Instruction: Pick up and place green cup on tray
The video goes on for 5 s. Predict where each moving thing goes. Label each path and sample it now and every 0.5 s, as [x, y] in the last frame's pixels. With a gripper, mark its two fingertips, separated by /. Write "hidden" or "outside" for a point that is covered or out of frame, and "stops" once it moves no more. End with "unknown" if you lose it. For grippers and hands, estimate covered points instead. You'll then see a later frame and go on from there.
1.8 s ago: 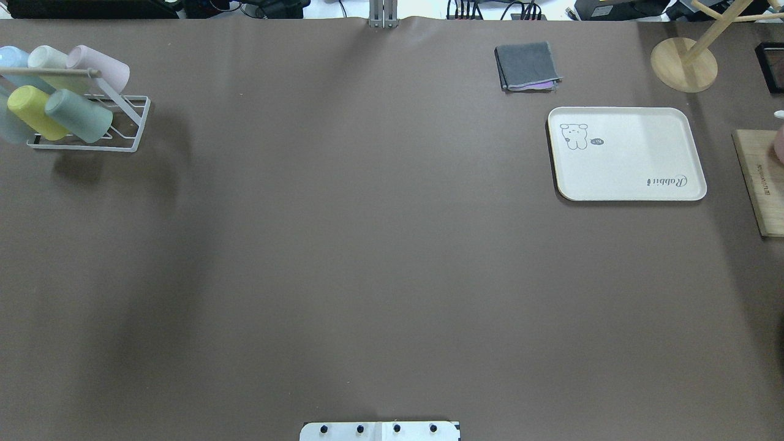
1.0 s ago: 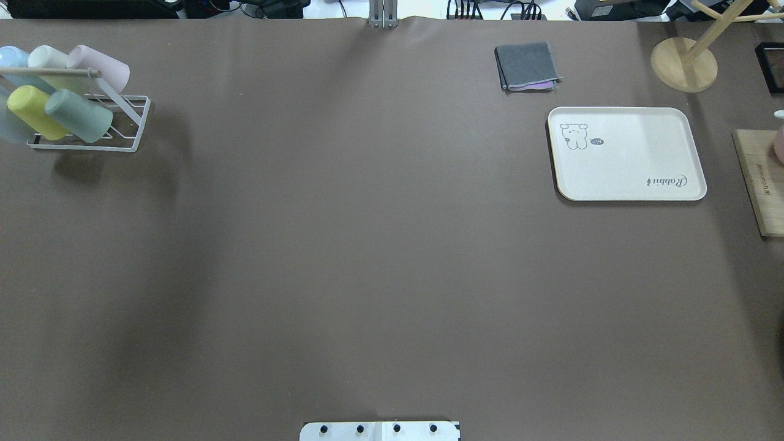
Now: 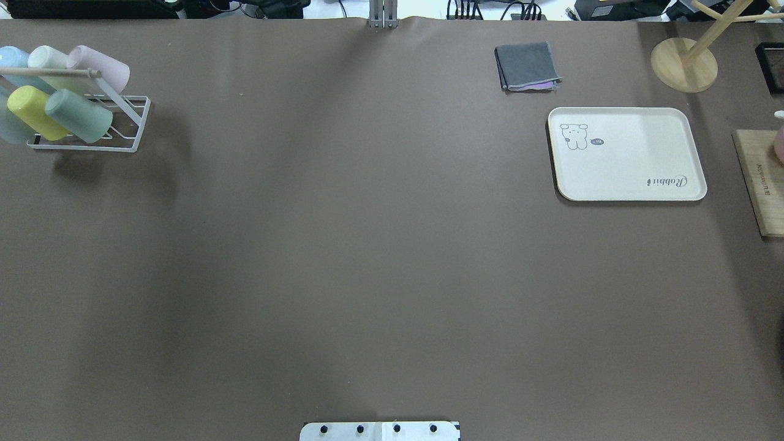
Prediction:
robot's left gripper: outside outside outside [10, 36]/outside [36, 68]/[2, 99] [56, 86]/[21, 114] [70, 100]/[35, 127] [82, 107]/[49, 133] [92, 106]/[59, 131] [93, 108]/[61, 133] [105, 107]/[73, 132]
robot's right gripper: outside outside outside [718, 147]/[762, 152] [688, 150]/[730, 151] [681, 151]/[722, 148] [682, 154]/[722, 150] [688, 160]/[727, 157] [691, 164]/[727, 162] [692, 165]/[721, 163] [690, 163]/[717, 162]

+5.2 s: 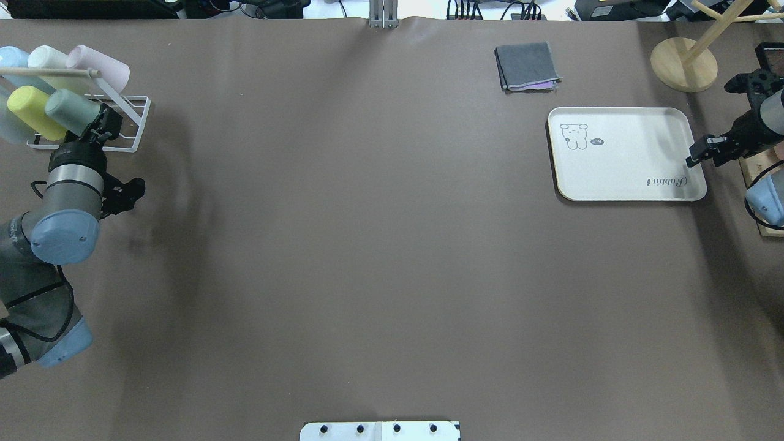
white rectangular tray: [627, 154] [627, 154] [627, 154] [627, 154] [628, 154] [628, 154] [629, 156] [626, 150] [619, 115] [566, 101] [482, 127]
robot's right gripper: [690, 162]/[715, 161] [690, 161]/[710, 160] [692, 161]/[707, 160] [692, 160]/[706, 160] [695, 160]/[702, 159] [695, 160]/[702, 159] [696, 159]/[700, 159] [698, 145]/[700, 145] [705, 107]/[707, 107] [644, 97]/[645, 97] [538, 127]/[540, 128]

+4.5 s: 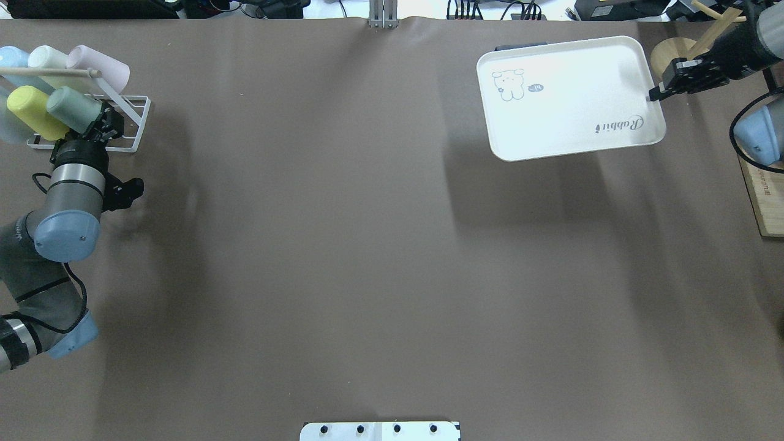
green cup: [80, 113] [79, 109] [77, 105] [70, 95] [62, 82] [53, 69] [53, 57] [76, 47] [121, 50] [185, 66] [254, 98]
white rectangular tray: [571, 99] [487, 125] [402, 152] [381, 170] [380, 186] [382, 194] stops
robot's left gripper: [108, 105]/[79, 121] [107, 103]/[80, 118] [107, 99]/[78, 113] [101, 94]/[72, 107] [92, 79]/[59, 90] [84, 66]/[49, 77] [84, 56]/[48, 68] [102, 40]/[74, 55] [145, 40]/[131, 64] [205, 41]/[207, 75] [260, 81]/[272, 116]
robot's right gripper: [649, 96]/[651, 96] [543, 125]/[545, 126] [469, 162]/[471, 163] [445, 198]/[447, 198] [452, 205]/[454, 205] [457, 203]/[459, 204] [458, 203]/[461, 203] [458, 184]/[483, 192] [503, 145]/[541, 156] [605, 149]/[650, 138] [717, 139]/[766, 113]

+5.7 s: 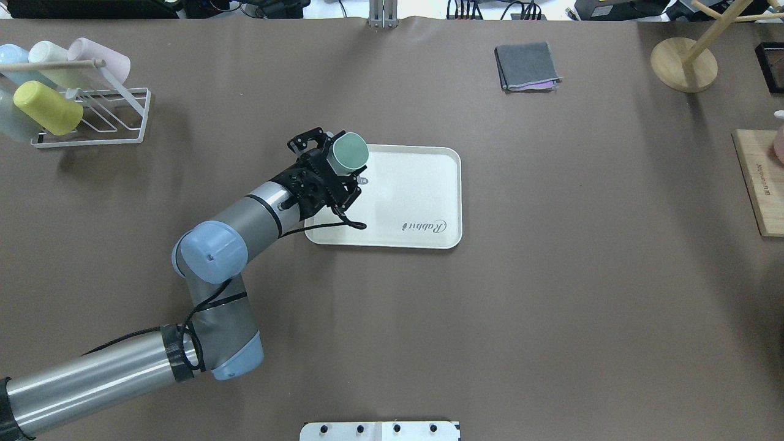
green cup: [344, 157] [354, 166] [363, 175] [368, 175] stops
robot's left gripper: [341, 134]/[359, 164] [354, 148]/[377, 174] [352, 158]/[381, 176] [357, 158]/[387, 173] [357, 162]/[388, 177] [354, 164]/[387, 179] [354, 165]/[387, 181] [353, 165]/[389, 182] [352, 165]/[390, 183] [357, 153]/[398, 173] [340, 126]/[383, 148]

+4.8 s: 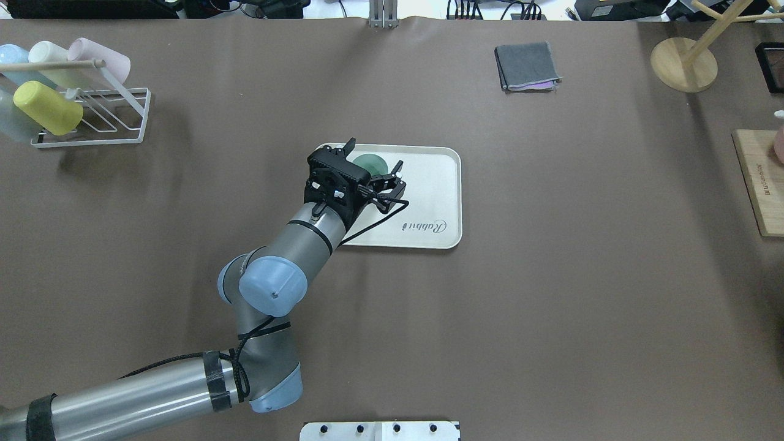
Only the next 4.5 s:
robot's left gripper: [355, 141]/[398, 162] [309, 109]/[352, 131] [209, 63]/[256, 86] [59, 11]/[110, 27] outside outside outside outside outside outside

